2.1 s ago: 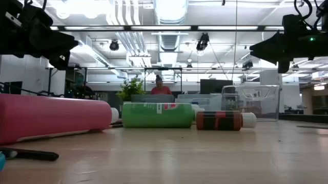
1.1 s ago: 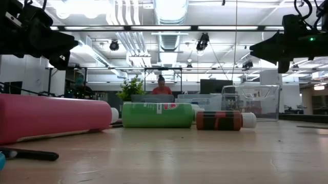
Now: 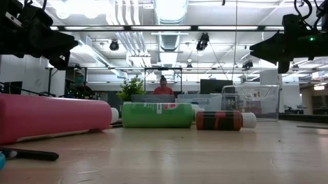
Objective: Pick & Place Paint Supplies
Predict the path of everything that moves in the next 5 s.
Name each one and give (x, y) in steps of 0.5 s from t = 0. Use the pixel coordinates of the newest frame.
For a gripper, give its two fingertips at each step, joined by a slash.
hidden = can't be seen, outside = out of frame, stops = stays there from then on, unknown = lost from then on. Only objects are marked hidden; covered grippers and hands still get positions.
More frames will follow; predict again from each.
robot's right gripper: (249, 49)/(250, 54) (249, 49)/(250, 54) (250, 41)/(249, 47) outside/(272, 0) outside outside outside outside/(250, 2) (220, 21)/(217, 28) (206, 29)/(203, 34) (213, 66)/(212, 69)

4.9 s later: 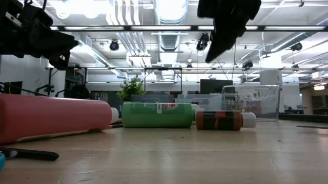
small orange paint bottle: (226, 121) (226, 121) (226, 121) (226, 121) (226, 121) (226, 121) (225, 121) (225, 121) (225, 121) (225, 100) (229, 55)
robot's right gripper: (209, 60)/(208, 63) (226, 77)/(221, 81) (230, 105)/(223, 103) (231, 117)/(225, 115) (235, 131)/(229, 127) (234, 137)/(227, 130) (233, 136)/(228, 132) (232, 136)/(228, 132) (232, 136)/(228, 132) (228, 108)/(225, 108) (231, 60)/(231, 63)

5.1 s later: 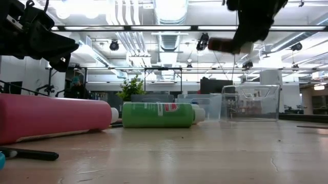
small orange paint bottle: (230, 45) (231, 54) (233, 62) (233, 80) (236, 102) (238, 110) (240, 114) stops
robot's right gripper: (230, 51)/(232, 54) (226, 29)/(230, 32) (230, 51)/(235, 52) (228, 85)/(234, 85) (237, 110)/(243, 109) (236, 115)/(245, 114) (233, 115)/(246, 114) (232, 109)/(245, 108) (225, 76)/(238, 80) (216, 29)/(222, 40) outside/(201, 6)

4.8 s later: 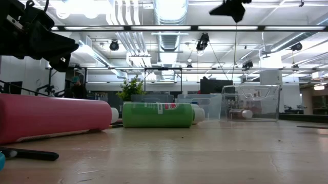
robot's right gripper: outside/(209, 14) (192, 1)/(186, 18) (171, 59)/(170, 64) (173, 94)/(172, 94) (176, 118)/(175, 112) (177, 118)/(175, 113) (178, 119)/(176, 115) (180, 121)/(178, 116) stops

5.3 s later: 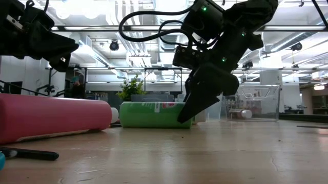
small orange paint bottle: (240, 114) (240, 114) (240, 114) (240, 114) (240, 114) (240, 114) (243, 114) (249, 114) stops
green paint bottle: (160, 115) (164, 72) (177, 34) (221, 24) (242, 48) (237, 77) (236, 96) (238, 107) (238, 109) stops
robot's right gripper: (180, 120)/(179, 117) (178, 95)/(177, 96) (188, 33)/(189, 41) (227, 24)/(234, 27) (243, 50)/(252, 51) (244, 80)/(253, 77) (237, 101)/(246, 98) (238, 112)/(246, 109) stops

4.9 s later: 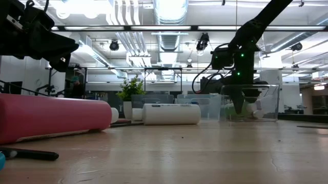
robot's right gripper: (238, 113)/(247, 111) (238, 113)/(247, 111) (234, 113)/(243, 112) (231, 114)/(245, 111) (228, 92)/(242, 93) (212, 45)/(217, 55) (185, 28)/(179, 34) (162, 70)/(160, 70) (166, 105)/(165, 100) (175, 121)/(174, 116) (177, 126)/(175, 121)

